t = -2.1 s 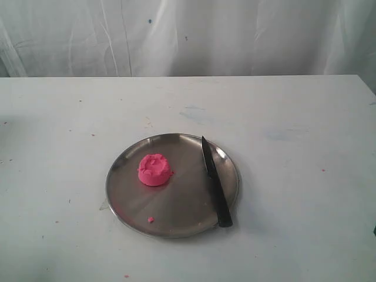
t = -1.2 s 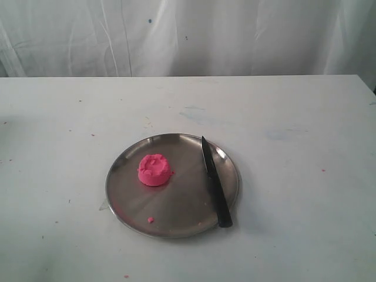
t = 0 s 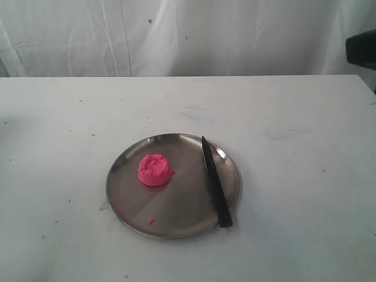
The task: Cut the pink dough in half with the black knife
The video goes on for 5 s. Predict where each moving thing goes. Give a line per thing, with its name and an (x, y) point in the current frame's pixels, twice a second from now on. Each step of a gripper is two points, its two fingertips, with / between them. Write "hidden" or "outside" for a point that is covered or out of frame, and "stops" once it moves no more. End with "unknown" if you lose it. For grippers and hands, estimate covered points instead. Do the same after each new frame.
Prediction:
robot's right gripper: (349, 52)/(349, 52) (252, 163)/(252, 163) (235, 94)/(235, 94) outside (290, 80)/(290, 80) (233, 135)/(233, 135) (256, 128)/(256, 128) (293, 131)/(293, 131) (224, 174)/(237, 175) (215, 171)/(227, 173) (209, 186)/(221, 187)

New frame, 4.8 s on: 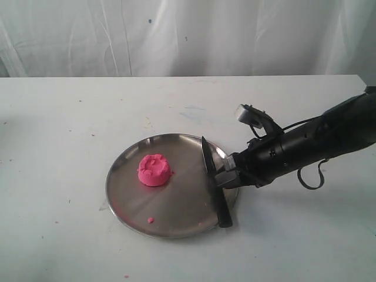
black knife: (216, 184) (216, 184) (215, 184) (210, 184) (216, 150) (215, 141) (213, 141) (212, 143) (198, 154) (187, 162) (184, 166)
robot's right gripper: (209, 183)/(221, 184) (207, 191)/(221, 192) (202, 195)/(216, 196) (208, 195)/(214, 195) (214, 164)/(220, 163) (225, 141)/(232, 136) (216, 155)/(223, 150) (216, 159)/(224, 154) (199, 173)/(206, 167) (192, 174)/(199, 169) (191, 174)/(198, 168)

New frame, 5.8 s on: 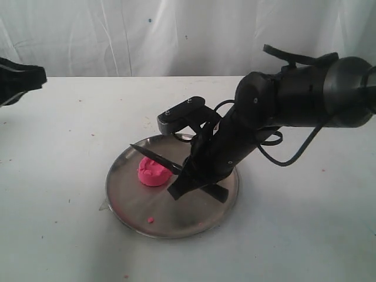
black knife: (180, 173) (179, 172) (179, 173) (180, 178) (180, 177) (178, 177) (176, 179) stops
robot's left gripper: (39, 75)/(41, 74) (88, 117)/(90, 117) (108, 127)/(109, 127) (117, 126)/(119, 126) (126, 137)/(128, 136) (132, 132)/(133, 132) (130, 136)/(131, 136) (146, 143)/(148, 143) (145, 144)/(146, 144) (150, 147)/(151, 146) (142, 133)/(143, 133)
robot's right gripper: (186, 185)/(193, 180) (186, 184)/(192, 178) (186, 185)/(192, 179) (187, 191)/(193, 186) (187, 192)/(193, 186) (185, 191)/(191, 185) (183, 195)/(190, 189) stops

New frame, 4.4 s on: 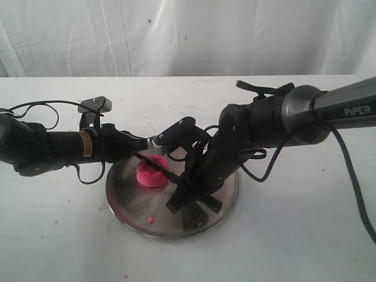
robot's left gripper: (148, 147)/(150, 147) (147, 134)/(148, 134) (140, 140)/(141, 140) (141, 148)/(143, 148) (141, 150)/(143, 150) (141, 151)/(142, 151) (141, 148)/(142, 148) (138, 149)/(140, 149) (139, 154)/(140, 154) (138, 152)/(139, 152) (138, 146)/(139, 146)

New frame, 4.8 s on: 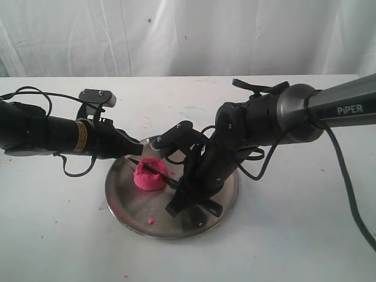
black knife: (175, 186) (175, 187) (175, 187) (175, 188) (176, 188) (176, 189) (176, 190) (190, 195) (202, 199) (206, 199) (206, 198)
pink dough: (151, 174) (151, 174) (151, 174) (151, 175) (151, 175) (152, 175) (152, 176) (158, 178) (162, 180) stops
round metal plate: (172, 185) (172, 185) (172, 185) (172, 185) (172, 186) (173, 187) (173, 187) (180, 189) (184, 191) stops
robot's left gripper: (138, 147)/(139, 147) (138, 146)/(139, 146) (136, 149)/(138, 149) (136, 158)/(138, 158) (136, 158)/(138, 158) (136, 152)/(138, 152) (136, 149)/(137, 149) stops
robot's right gripper: (184, 202)/(189, 196) (184, 204)/(190, 198) (184, 204)/(189, 198) (184, 204)/(189, 198) (184, 205)/(190, 199) (185, 205)/(190, 199) (185, 208)/(191, 202) (203, 210)/(208, 204) (214, 218)/(219, 211) stops

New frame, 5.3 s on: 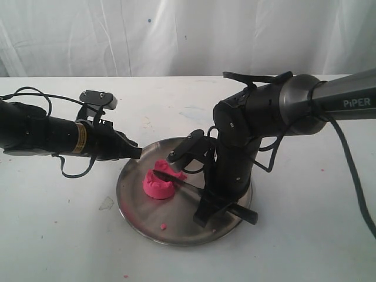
black knife: (206, 195) (206, 196) (206, 197) (201, 203) (198, 206) (203, 197) (205, 192) (205, 191) (206, 189) (196, 193) (187, 192)
robot's left gripper: (136, 149)/(137, 149) (136, 149)/(137, 149) (136, 149)/(137, 149) (136, 149)/(137, 149) (136, 149)/(137, 149) (136, 149)/(137, 149) (136, 149)/(137, 149) (136, 149)/(137, 149) (135, 145)/(137, 145) (123, 98)/(125, 98) (89, 85)/(91, 85)
robot's right gripper: (217, 212)/(222, 205) (220, 209)/(225, 202) (217, 214)/(222, 207) (211, 222)/(216, 215) (207, 226)/(212, 219) (214, 215)/(219, 208) (219, 205)/(224, 198) (220, 202)/(226, 195) (215, 206)/(221, 199) (202, 212)/(208, 206) (190, 210)/(197, 205)

